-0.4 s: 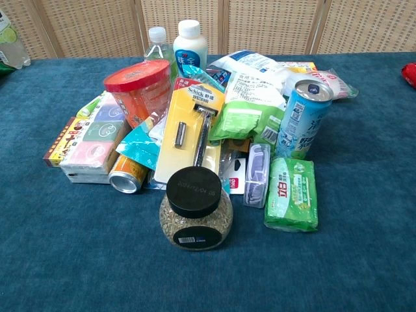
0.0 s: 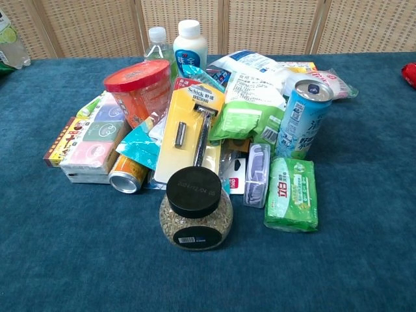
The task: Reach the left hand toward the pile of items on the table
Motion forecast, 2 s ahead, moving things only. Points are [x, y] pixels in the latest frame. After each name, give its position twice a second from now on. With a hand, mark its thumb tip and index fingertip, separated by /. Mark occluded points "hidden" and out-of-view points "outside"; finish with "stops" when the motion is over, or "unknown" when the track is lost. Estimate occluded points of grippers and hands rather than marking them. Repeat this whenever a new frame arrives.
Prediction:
five-fingered robot hand: outside outside [81, 98]/[107, 45] [131, 99]/[153, 51] [150, 87]/[167, 50]

